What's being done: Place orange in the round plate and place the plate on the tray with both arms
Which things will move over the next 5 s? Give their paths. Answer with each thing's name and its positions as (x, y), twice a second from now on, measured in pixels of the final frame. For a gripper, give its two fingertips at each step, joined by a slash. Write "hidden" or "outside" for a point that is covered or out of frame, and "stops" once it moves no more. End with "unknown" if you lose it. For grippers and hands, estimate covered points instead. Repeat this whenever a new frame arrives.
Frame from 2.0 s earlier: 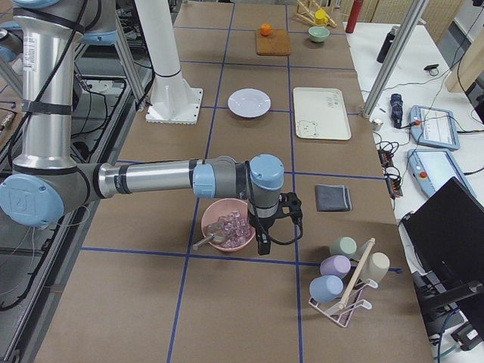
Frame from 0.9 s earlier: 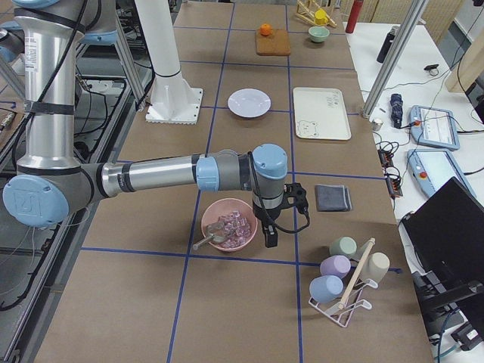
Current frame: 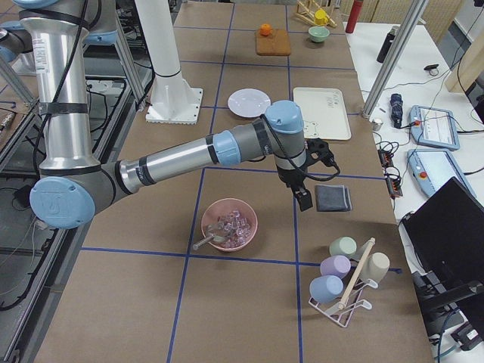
orange: (265, 30) (265, 30) (265, 30) (265, 30) (265, 30) (266, 30) (267, 30) (276, 27) (280, 41) hidden hidden
robot's left gripper: outside outside (273, 5)/(270, 11) (270, 17)/(267, 23) (268, 26)/(266, 31) (266, 29)/(265, 34) (267, 30)/(265, 34) (276, 26)/(275, 30) (280, 39)/(282, 44) (267, 74)/(270, 81) (256, 99)/(258, 106)
robot's right gripper: (290, 187)/(304, 209) (292, 164)/(302, 185) (281, 142)/(284, 163) (274, 141)/(276, 162) (274, 142)/(276, 162) (274, 142)/(276, 163) (274, 142)/(276, 162) (275, 139)/(277, 160) (278, 129)/(277, 150) (280, 120)/(278, 140) (280, 118)/(277, 138)

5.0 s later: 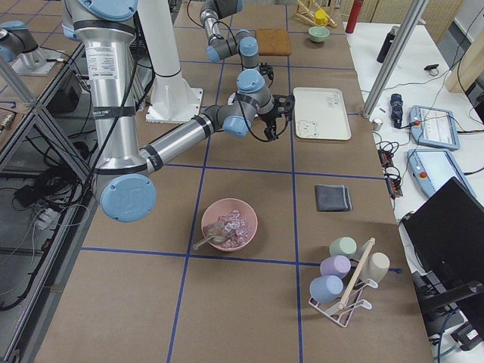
orange: hidden hidden hidden (252, 104) (252, 104) (252, 104) (252, 104) (253, 104) (256, 102) (259, 100) (264, 98)
white round plate: (249, 103) (249, 103) (249, 103) (249, 103) (249, 103) (249, 103) (249, 103) (250, 102) (253, 101) (256, 99) (258, 97)
robot's left gripper: (255, 99)/(258, 107) (252, 101)/(254, 110) (255, 91)/(258, 100) (278, 53)/(279, 62) (294, 17)/(291, 25) outside outside outside outside outside outside
robot's right gripper: (280, 118)/(277, 138) (280, 118)/(277, 137) (279, 111)/(275, 131) (273, 95)/(265, 113) (257, 91)/(248, 108) (243, 95)/(233, 111) (238, 103)/(229, 116) (238, 104)/(231, 115) (238, 107)/(236, 109) (243, 105)/(241, 107) (248, 97)/(247, 98)

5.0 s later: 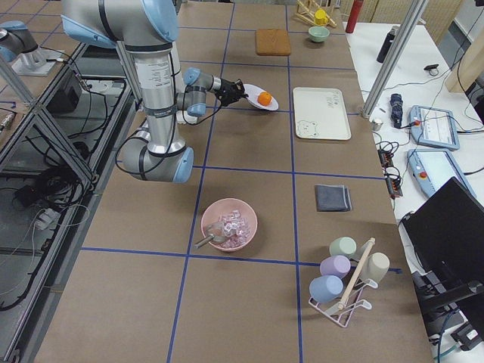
orange: (265, 98) (283, 92) (302, 86) (317, 94) (332, 103) (336, 106) (334, 106) (334, 107) hidden hidden (334, 107)
white round plate: (259, 97) (278, 91) (297, 85) (312, 92) (327, 100) (330, 104) (329, 106) (328, 107) hidden hidden (328, 107)
robot's right gripper: (248, 97)/(248, 98) (257, 90)/(256, 91) (283, 87)/(282, 87) (309, 94)/(309, 94) (317, 99)/(317, 100) (312, 91)/(304, 103) (306, 95)/(300, 110) (313, 112)/(315, 126) (321, 148)/(330, 165) (301, 192)/(308, 214) (263, 219)/(265, 244)

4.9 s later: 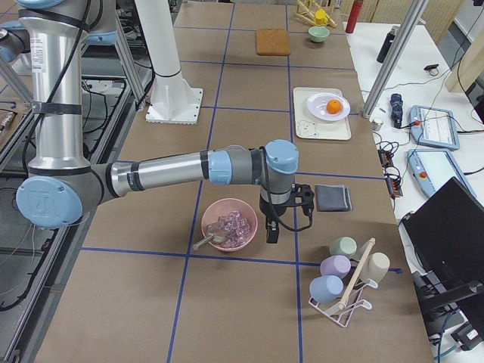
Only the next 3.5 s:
robot's right gripper: (269, 216)/(271, 240) (260, 222)/(261, 247) (261, 221)/(262, 246) stops

